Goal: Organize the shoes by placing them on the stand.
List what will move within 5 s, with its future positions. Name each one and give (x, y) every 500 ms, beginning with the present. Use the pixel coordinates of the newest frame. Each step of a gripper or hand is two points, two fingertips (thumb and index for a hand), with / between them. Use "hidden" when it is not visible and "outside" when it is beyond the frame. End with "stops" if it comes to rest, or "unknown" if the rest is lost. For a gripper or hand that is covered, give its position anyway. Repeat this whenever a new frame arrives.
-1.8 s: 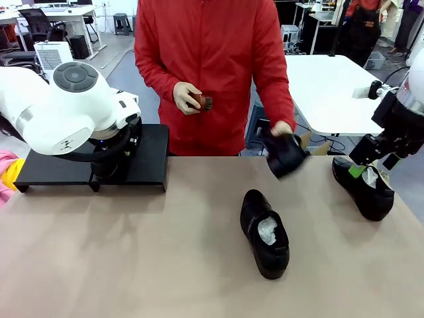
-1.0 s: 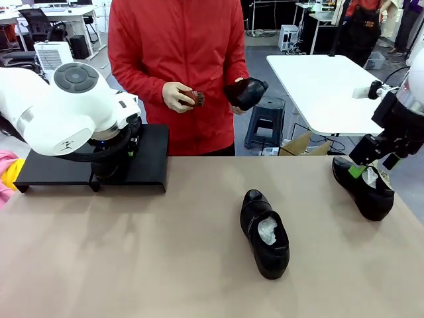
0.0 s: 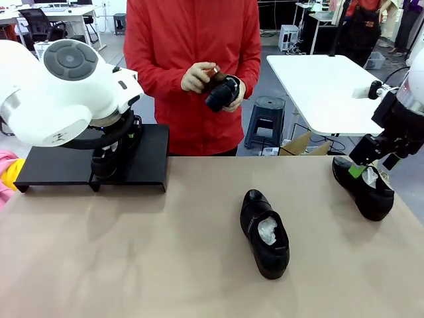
black leather shoe: (223, 93) (229, 92) (232, 91) (231, 87) (230, 89) (232, 100) (227, 103) (224, 107) (223, 111) (222, 110) (224, 103)
brown wooden shoe brush: (213, 77) (223, 75) (218, 82) (215, 80) (216, 75) (206, 95) (209, 98) (212, 99) (215, 98) (215, 99) (208, 100)
hand on the left: (216, 65)/(209, 81) (229, 66)/(221, 79) (223, 71)/(216, 86) (215, 70)/(209, 86) (215, 65)/(213, 79) (205, 83)/(212, 93) (210, 85)/(215, 96) (214, 86)/(218, 99) (217, 86)/(221, 98) (216, 87)/(222, 98) (210, 89)/(210, 103)
hand on the right: (234, 78)/(225, 109) (242, 81)/(230, 109) (246, 82)/(230, 108) (243, 87)/(231, 107) (241, 91)/(235, 102) (241, 83)/(238, 93) (235, 84)/(232, 95) (230, 86)/(231, 99) (229, 89)/(237, 107) (230, 89)/(238, 107) (232, 84)/(239, 105)
robot's left gripper: (131, 135)/(106, 130) (154, 168)/(126, 164) (153, 179)/(125, 176) stops
robot's right gripper: (385, 169)/(354, 174) (385, 169)/(354, 173) (385, 169)/(354, 174) (391, 165)/(360, 170) (374, 176)/(345, 180) (374, 176)/(346, 180) (367, 185)/(339, 187) (370, 184)/(342, 188) (365, 191)/(344, 193) (358, 193)/(351, 193) (359, 191)/(357, 191)

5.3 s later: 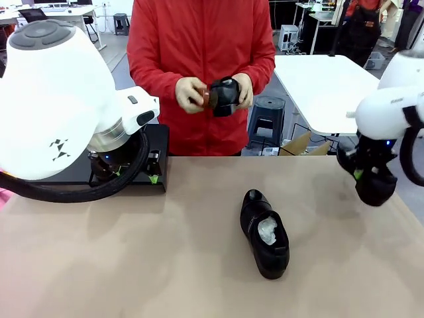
black leather shoe: (225, 96) (234, 91) (240, 78) (240, 74) (244, 76) (250, 85) (245, 88) (255, 88) (254, 91) (259, 82) (250, 77)
black leather shoe: (367, 174) (341, 172) (332, 176) (300, 160) (221, 192) (189, 224) (186, 240) (179, 252) stops
brown wooden shoe brush: (205, 98) (213, 81) (217, 68) (214, 70) (217, 70) (225, 74) (232, 72) (230, 82) (229, 77) (227, 77) (227, 72)
hand on the left: (207, 87)/(203, 103) (216, 77)/(214, 92) (221, 64)/(218, 78) (215, 67)/(213, 79) (221, 59)/(216, 74) (231, 66)/(224, 79) (242, 61)/(233, 75) (237, 74)/(229, 86) (235, 68)/(229, 82) (232, 70)/(226, 84) (231, 71)/(228, 84)
hand on the right: (234, 78)/(239, 104) (241, 69)/(238, 109) (248, 67)/(227, 97) (237, 69)/(217, 88) (240, 69)/(225, 90) (246, 72)/(250, 95) (246, 71)/(254, 102) (246, 75)/(265, 103) (247, 71)/(261, 101) (253, 69)/(261, 96) (258, 70)/(255, 92)
robot's left gripper: (155, 178)/(127, 175) (134, 170)/(104, 167) (125, 169)/(94, 166) stops
robot's right gripper: (359, 175)/(357, 176) (329, 172)/(328, 172) (320, 176)/(318, 176) (288, 160)/(286, 159) (207, 190)/(205, 190) (176, 226)/(174, 226) (174, 244)/(170, 243) (184, 235)/(160, 229) (196, 224)/(158, 212) (194, 230)/(156, 219) (196, 229)/(157, 218)

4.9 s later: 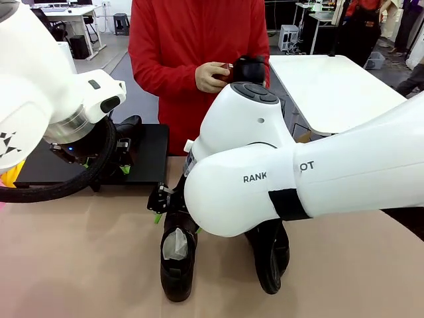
black leather shoe: (249, 77) (252, 77) (252, 76) (252, 74) (244, 83) (237, 93) (244, 96) (255, 89) (256, 101) stops
brown wooden shoe brush: (225, 73) (234, 68) (236, 67) (232, 70) (232, 69) (233, 67) (237, 75) (211, 83) (189, 95) (182, 100) (183, 102)
hand on the left: (229, 72)/(227, 85) (238, 68)/(235, 81) (239, 64)/(233, 77) (233, 58)/(236, 71) (237, 56)/(234, 69) (240, 54)/(231, 66) (248, 64)/(244, 72) (210, 74)/(215, 88) (189, 85)/(191, 101) (182, 91)/(184, 107) (183, 92)/(186, 108)
hand on the right: (260, 70)/(260, 91) (250, 70)/(237, 97) (252, 74)/(237, 98) (255, 77)/(238, 96) (259, 81)/(244, 98) (264, 85)/(250, 100) (258, 70)/(258, 102) (260, 76)/(238, 97) (258, 86)/(243, 107) (255, 88)/(245, 111) (252, 85)/(246, 110)
robot's left gripper: (127, 168)/(96, 166) (127, 168)/(96, 166) (127, 168)/(96, 166) (127, 168)/(96, 166) (127, 168)/(96, 166) (144, 187)/(112, 183) (160, 225)/(128, 221) (174, 249)/(143, 247) (173, 258)/(142, 257) (173, 261)/(144, 262) (166, 264)/(152, 265)
robot's right gripper: (194, 230)/(156, 219) (224, 209)/(183, 198) (313, 202)/(271, 196) (318, 204)/(276, 200) (410, 209)/(365, 209) (419, 214)/(375, 214) stops

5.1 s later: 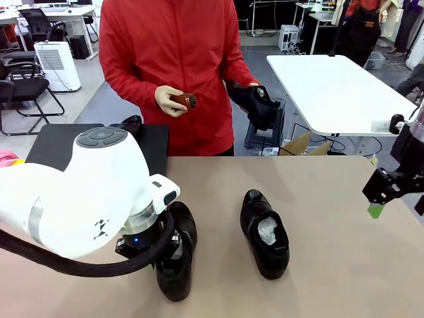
black leather shoe: (255, 103) (279, 141) (302, 201) (309, 225) (311, 229) stops
black leather shoe: (177, 252) (176, 248) (170, 228) (152, 189) (152, 170) (154, 155) (158, 145) (154, 140) (150, 141) (149, 142) (150, 146)
brown wooden shoe brush: (184, 102) (189, 102) (191, 104) (195, 106) (197, 107) (197, 106) (199, 98) (197, 96) (197, 93) (201, 93) (202, 94)
hand on the left: (183, 93)/(187, 109) (189, 92)/(191, 109) (192, 95)/(190, 111) (195, 97)/(193, 114) (197, 98)/(195, 115) (197, 97)/(197, 114) (198, 90)/(201, 106) (197, 88)/(201, 103) (197, 85)/(201, 101) (201, 85)/(203, 101) (202, 85)/(204, 102)
hand on the right: (252, 85)/(246, 110) (272, 121)/(290, 132) (290, 180)/(326, 195) (296, 204)/(332, 221) (305, 205)/(333, 223) (306, 197)/(328, 216) (264, 160)/(274, 166) (241, 148)/(246, 151) (239, 150)/(245, 153) (244, 154)/(252, 156) (243, 154)/(252, 157)
robot's left gripper: (164, 264)/(154, 265) (161, 265)/(159, 265) (157, 242)/(156, 242) (133, 203)/(131, 203) (133, 167)/(131, 167) (135, 170)/(134, 170) (146, 157)/(145, 157) (142, 151)/(141, 152) (135, 153)/(134, 154) stops
robot's right gripper: (417, 213)/(373, 214) (417, 214)/(373, 214) (417, 214)/(373, 214) outside/(406, 218) outside/(423, 224) stops

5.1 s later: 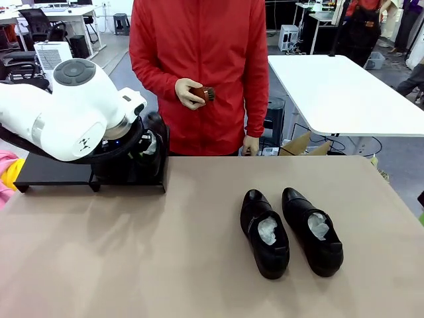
hand on the right: (243, 154)/(252, 157) (243, 155)/(252, 157) (244, 155)/(253, 158) (245, 155)/(254, 157) (250, 154)/(255, 156) stops
robot's left gripper: (140, 154)/(134, 155) (141, 152)/(132, 153) (142, 154)/(133, 154) (142, 154)/(133, 154) (139, 132)/(129, 134) (161, 150)/(150, 150) (132, 204)/(123, 204) (136, 207)/(126, 207) (136, 209)/(126, 209) (140, 207)/(120, 208) (142, 201)/(108, 203)
robot's right gripper: outside outside outside outside outside outside outside outside outside/(396, 217) (380, 193)/(341, 210) (332, 213)/(295, 225)

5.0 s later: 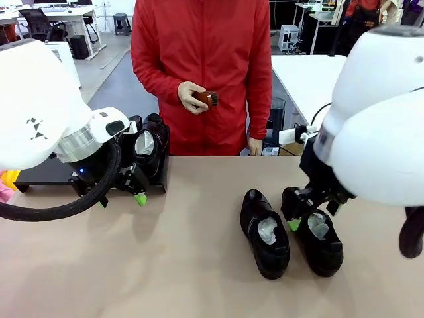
black leather shoe: (265, 234) (265, 234) (265, 234) (265, 234) (265, 234) (265, 234) (267, 235) (266, 224) (239, 220) (196, 223) (177, 236)
robot's left gripper: (142, 201)/(108, 203) (143, 203)/(108, 205) (143, 203)/(108, 204) (143, 203)/(108, 204) (143, 203)/(108, 204) (143, 203)/(108, 204) (143, 203)/(108, 204) (143, 203)/(108, 204) (132, 194)/(96, 198) (106, 184)/(69, 192) (108, 185)/(72, 193)
robot's right gripper: (332, 213)/(295, 225) (309, 235)/(271, 240) (295, 236)/(268, 238) (296, 237)/(272, 237) (294, 240)/(271, 241) (284, 244)/(278, 244) (285, 243)/(283, 243) (285, 242)/(283, 242) (266, 226)/(265, 225) (211, 241)/(209, 240) (191, 247)/(189, 247)

